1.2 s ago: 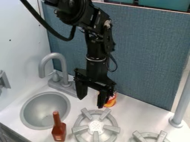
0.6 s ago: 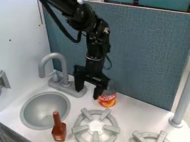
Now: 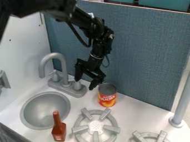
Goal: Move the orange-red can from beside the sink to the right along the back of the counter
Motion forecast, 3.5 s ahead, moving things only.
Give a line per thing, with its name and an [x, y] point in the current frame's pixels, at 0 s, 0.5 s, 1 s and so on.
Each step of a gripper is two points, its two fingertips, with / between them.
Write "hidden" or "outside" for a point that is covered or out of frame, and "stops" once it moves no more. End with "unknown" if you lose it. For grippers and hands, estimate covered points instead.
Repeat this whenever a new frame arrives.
orange-red peaches can: [107, 95] [107, 95] [108, 95] [112, 96] [125, 99] [139, 103] [142, 103] [142, 103]
black robot gripper: [76, 81]/[90, 90] [79, 80]/[91, 89] [80, 81]/[91, 90] [84, 85]/[94, 95] [101, 95]/[112, 105] [122, 105]/[132, 117] [130, 110]/[141, 123] [117, 107]/[131, 121]

